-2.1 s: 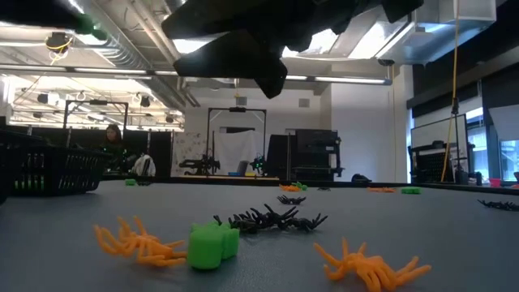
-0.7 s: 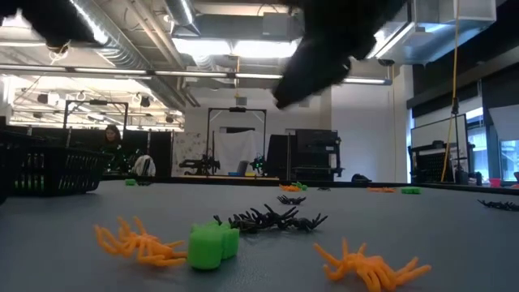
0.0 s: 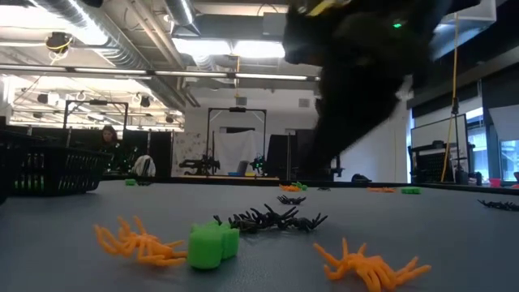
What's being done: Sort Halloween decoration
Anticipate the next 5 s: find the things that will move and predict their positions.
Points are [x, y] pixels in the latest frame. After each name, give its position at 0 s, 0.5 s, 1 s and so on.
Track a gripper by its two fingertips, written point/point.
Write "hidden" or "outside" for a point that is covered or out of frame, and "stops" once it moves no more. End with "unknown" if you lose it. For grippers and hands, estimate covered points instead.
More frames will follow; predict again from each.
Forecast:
black toy spider: [291, 200] [299, 200] [312, 186] [334, 152] [356, 117] hidden hidden hidden hidden hidden hidden
black toy spider: [303, 223] [303, 223] [303, 223] [303, 223] [303, 223] [303, 223] [303, 223] [303, 223] [303, 223] [313, 210] [326, 193]
black toy spider: [270, 218] [270, 218] [270, 218] [270, 218] [270, 218] [270, 218] [270, 218] [270, 218] [270, 218] [259, 218] [245, 218]
robot's right gripper: [299, 175]/[301, 174] [290, 189]/[296, 186] [293, 208]/[297, 204] [297, 195]/[297, 195] [336, 116]/[336, 116] outside outside [455, 31]/[425, 68] [322, 154]/[308, 166] [307, 244]/[299, 234] [308, 228]/[307, 227]

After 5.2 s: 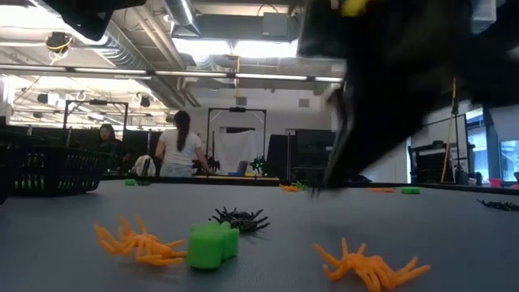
black toy spider: [506, 207] [506, 207] [506, 207] [506, 207] [506, 207] [506, 207] [505, 207] [498, 202] [488, 195] hidden hidden
robot's left gripper: outside outside outside [149, 5]/outside [189, 29]/[178, 13] [236, 19]/[231, 7] [261, 36]/[259, 28] [264, 43]/[263, 36] [262, 37]/[261, 29] [259, 27]/[257, 18] [259, 26]/[256, 15]
robot's right gripper: [333, 184]/[332, 183] outside outside outside [506, 132]/[493, 134] outside/[516, 186] [515, 212]/[504, 208] [498, 206]/[497, 206] [479, 148]/[479, 148] outside outside

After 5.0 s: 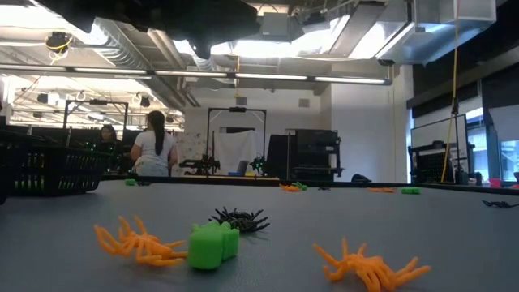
orange toy spider: [289, 188] [289, 188] [289, 188] [289, 188] [289, 188] [289, 188] [289, 188] [303, 193] [313, 196] stops
robot's left gripper: [259, 26]/[256, 15] [259, 26]/[256, 15] [257, 34]/[254, 25] [235, 85]/[235, 82] [231, 99]/[232, 96] [206, 89]/[205, 85] [204, 79]/[203, 74] [203, 82]/[202, 77] [201, 87]/[199, 82] [201, 86]/[199, 82] [199, 84]/[196, 79]
robot's right gripper: outside [419, 121]/[417, 125] [331, 119]/[336, 125] [285, 144]/[291, 147] [281, 177]/[288, 176] [288, 184]/[297, 184] [294, 189]/[297, 189] [283, 177]/[283, 177] [288, 181]/[289, 181] [304, 171]/[305, 170] [317, 177]/[317, 178]

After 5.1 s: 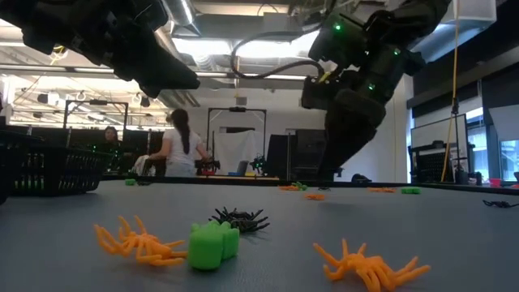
orange toy spider: [315, 196] [315, 196] [315, 197] [314, 197] [311, 197] [302, 179] [278, 144] [254, 110] [243, 87] [241, 76] [229, 81]
robot's left gripper: [199, 84]/[196, 79] [199, 83]/[197, 78] [199, 83]/[197, 78] [199, 83]/[196, 78] [198, 84]/[195, 79] [198, 84]/[195, 79] [200, 86]/[199, 82] [207, 87]/[209, 80] [212, 95]/[220, 79] [219, 82]/[225, 63] [219, 81]/[225, 63]
robot's right gripper: [317, 179]/[317, 180] [314, 185]/[315, 186] [322, 196]/[323, 195] [324, 201]/[324, 200] [320, 212]/[321, 211] [313, 186]/[313, 186] [278, 145]/[278, 145] [257, 113]/[257, 113] [248, 89]/[248, 89] [248, 83]/[248, 83] [236, 84]/[236, 84]

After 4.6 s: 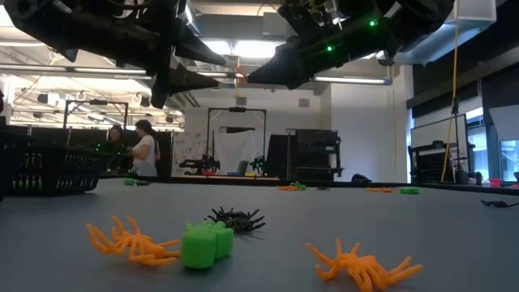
orange toy spider: [241, 75] [226, 83] [218, 83] [212, 85] hidden hidden hidden hidden hidden hidden hidden
black toy spider: [144, 183] [144, 183] [144, 183] [144, 183] [144, 183] [144, 183] [144, 183] [144, 183] [144, 183] [144, 183] [173, 185]
robot's left gripper: [219, 83]/[225, 64] [219, 82]/[225, 64] [213, 93]/[221, 78] [216, 89]/[219, 83] [208, 86]/[208, 86] outside outside [69, 87]/[55, 79] [127, 121]/[127, 123] [132, 156]/[136, 159] [124, 183]/[130, 187]
robot's right gripper: [247, 80]/[247, 80] [235, 89]/[235, 89] [222, 79]/[222, 79] [222, 84]/[222, 84] [230, 95]/[235, 90] [234, 77]/[241, 71] stops

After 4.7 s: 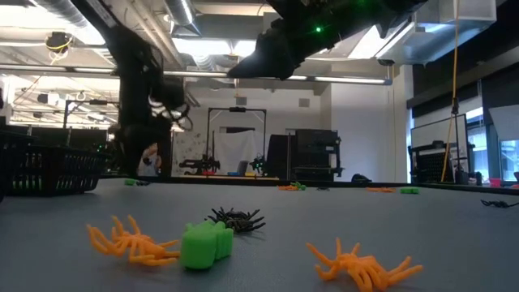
green plastic toy: [131, 182] [135, 182] [139, 182] [141, 182] [141, 182] [129, 159] [108, 121] hidden hidden hidden hidden
black toy spider: [144, 183] [193, 186] [242, 189] [262, 191] stops
robot's left gripper: [128, 171]/[133, 174] [125, 184]/[129, 187] [130, 185]/[130, 185] [140, 171]/[140, 172] [144, 179]/[148, 183] [139, 181]/[140, 182] [120, 127]/[120, 127] [74, 94]/[74, 94] [68, 116]/[60, 112] [138, 48]/[131, 36] [156, 38]/[150, 27]
robot's right gripper: [231, 75]/[237, 70] [231, 77]/[238, 71] [231, 77]/[238, 71] [231, 77]/[238, 71] [231, 77]/[238, 71] [233, 80]/[239, 74] [233, 81]/[240, 75] [233, 81]/[240, 76] [238, 99]/[243, 96] [252, 126]/[254, 128] [270, 153]/[274, 153]

